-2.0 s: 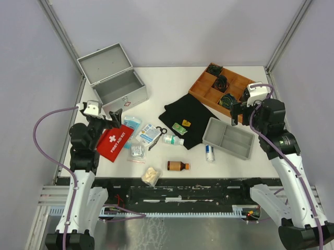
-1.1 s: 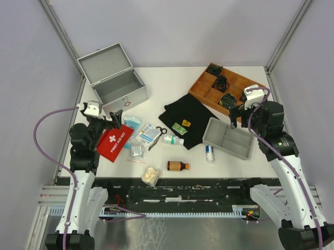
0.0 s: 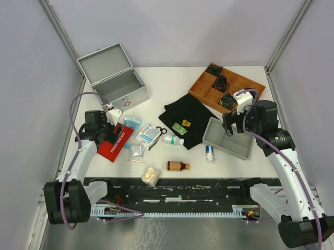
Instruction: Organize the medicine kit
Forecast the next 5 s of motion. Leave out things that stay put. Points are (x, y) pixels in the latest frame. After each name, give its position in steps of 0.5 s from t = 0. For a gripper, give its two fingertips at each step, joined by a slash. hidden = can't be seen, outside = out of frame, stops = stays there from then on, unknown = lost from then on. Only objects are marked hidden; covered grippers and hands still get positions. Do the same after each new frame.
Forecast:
red first aid pouch: (113, 142) (113, 141) (113, 141) (113, 140) (118, 134) (132, 123) (154, 117) (169, 114) (166, 115) (164, 116) (168, 119)
robot's left gripper: (103, 128)/(116, 136) (98, 131)/(107, 136) (98, 133)/(105, 137) (102, 133)/(102, 133) (103, 122)/(103, 122) (123, 114)/(123, 114) (149, 108)/(149, 108) (159, 105)/(159, 105) (157, 108)/(157, 108) (156, 105)/(156, 105) (161, 111)/(162, 111)
robot's right gripper: (223, 124)/(239, 114) (222, 125)/(238, 115) (222, 126)/(237, 116) (219, 127)/(234, 117) (214, 126)/(227, 115) (197, 117)/(207, 106) (184, 114)/(194, 103) (177, 105)/(190, 101) (168, 108)/(182, 104) (174, 107)/(181, 104) (179, 106)/(179, 106)

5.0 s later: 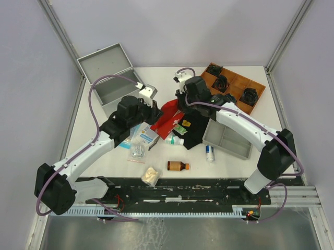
red first aid pouch: (169, 119) (173, 124) (172, 125) (172, 126) stops
robot's left gripper: (162, 111)/(163, 112) (160, 108)/(172, 118) (164, 114)/(171, 121) (165, 117)/(173, 124) (161, 117)/(171, 126) (162, 117)/(170, 127) (162, 116)/(169, 126) (163, 121)/(171, 130) (165, 122)/(173, 131) (165, 121)/(173, 129) (167, 123)/(169, 125)
robot's right gripper: (179, 106)/(179, 106) (180, 109)/(180, 109) (177, 111)/(177, 111) (175, 112)/(175, 112) (177, 110)/(177, 110) (176, 112)/(176, 112) stops

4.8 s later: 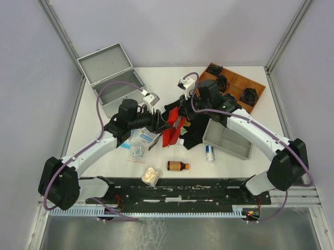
red first aid pouch: (173, 128) (171, 127) (166, 119) (155, 111) (137, 99) (131, 95) (129, 93) (129, 93) (133, 95) (142, 96) (154, 103)
bag of cream gloves: (151, 176) (151, 176) (151, 176) (151, 176) (151, 176) (151, 176) (151, 177) (153, 176) (156, 160) (164, 134) (166, 110)
robot's left gripper: (166, 122)/(171, 126) (167, 122)/(167, 122) (161, 116)/(161, 116) (148, 109)/(148, 109) (131, 98)/(131, 98) (124, 94)/(124, 94) (120, 92)/(120, 92) (121, 92)/(121, 92) (126, 94)/(126, 94) (135, 95)/(135, 95) (152, 101)/(152, 101)
robot's right gripper: (177, 113)/(177, 113) (177, 114)/(177, 113) (173, 118)/(181, 108) (182, 119)/(191, 108) (178, 140)/(183, 131) (160, 164)/(163, 156) (153, 175)/(156, 168) (155, 176)/(155, 174) (157, 158)/(157, 158) (169, 134)/(169, 134) (169, 103)/(169, 103)

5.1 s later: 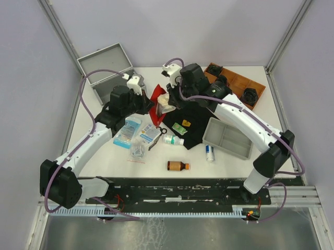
red first aid pouch: (158, 105) (162, 107) (165, 109) (166, 110) (165, 109) (155, 104) (138, 95) (124, 89) stops
bag of cream gloves: (166, 103) (166, 105) (168, 108) (168, 110) (166, 109) (157, 103) (140, 93) (126, 87) (123, 86) (124, 89) (124, 89)
robot's left gripper: (154, 103)/(154, 103) (159, 105)/(159, 105) (163, 107)/(163, 107) (167, 108)/(167, 108) (162, 106)/(162, 106) (155, 104)/(155, 104) (133, 92)/(133, 92) (118, 87)/(118, 87) stops
robot's right gripper: (170, 102)/(170, 102) (170, 103)/(170, 103) (166, 106)/(167, 105) (166, 104)/(169, 103) (163, 111)/(171, 104) (165, 113)/(172, 104) (152, 134)/(157, 126) (142, 142)/(147, 137) (137, 147)/(141, 142) (138, 151)/(141, 147) (139, 151)/(139, 151)

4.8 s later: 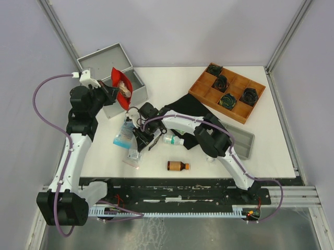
red first aid pouch: (122, 88) (121, 88) (127, 93) (144, 102) (153, 107) (154, 107) (156, 107) (158, 109) stops
bag of cream gloves: (124, 89) (125, 89) (130, 94) (147, 104) (156, 110) (157, 109) (158, 110) (160, 112) (162, 113) stops
small clear zip bag of packets: (134, 156) (141, 151) (157, 141) (160, 114) (162, 104) (164, 102) (162, 104) (162, 108) stops
robot's left gripper: (118, 88)/(118, 88) (118, 88)/(118, 88) (124, 93)/(124, 93) (139, 100)/(139, 100) (152, 106)/(152, 106) (151, 105)/(151, 105) (153, 106)/(153, 106) (155, 106)/(155, 106) (157, 108)/(157, 108) stops
robot's right gripper: (139, 151)/(140, 150) (144, 148)/(144, 148) (163, 138)/(163, 138) (164, 111)/(164, 111) (169, 100)/(169, 100) (171, 98)/(171, 98) (166, 99)/(166, 99) (158, 105)/(158, 105) (161, 100)/(161, 100) (156, 104)/(162, 99) (165, 102)/(176, 91)

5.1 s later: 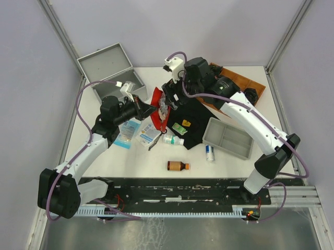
red first aid pouch: (160, 109) (163, 112) (164, 113) (164, 115) (165, 118) (165, 127) (164, 134) (164, 136) (170, 136) (173, 135) (173, 131)
bag of cream gloves: (162, 114) (165, 116) (165, 117) (165, 119) (166, 123) (165, 132) (164, 139) (162, 141) (166, 139) (165, 136) hidden
small clear zip bag of packets: (163, 106) (166, 110) (166, 111) (168, 113) (170, 114) (170, 125) (169, 134) (166, 137) (169, 134) (170, 130) (168, 130)
robot's left gripper: (157, 108)/(157, 108) (159, 109)/(159, 109) (160, 111)/(160, 111) (159, 111)/(159, 111) (162, 115)/(162, 115) (162, 125)/(162, 125) (162, 132)/(162, 132) (162, 133)/(162, 133) (162, 126)/(162, 138) (155, 119)/(161, 136) (152, 118)/(160, 135)
robot's right gripper: (166, 102)/(176, 91) (164, 105)/(174, 95) (164, 104)/(174, 95) (169, 107)/(178, 96) (184, 122)/(190, 107) (184, 126)/(186, 109) (177, 134)/(174, 119) (174, 133)/(173, 127) (180, 129)/(179, 128) stops

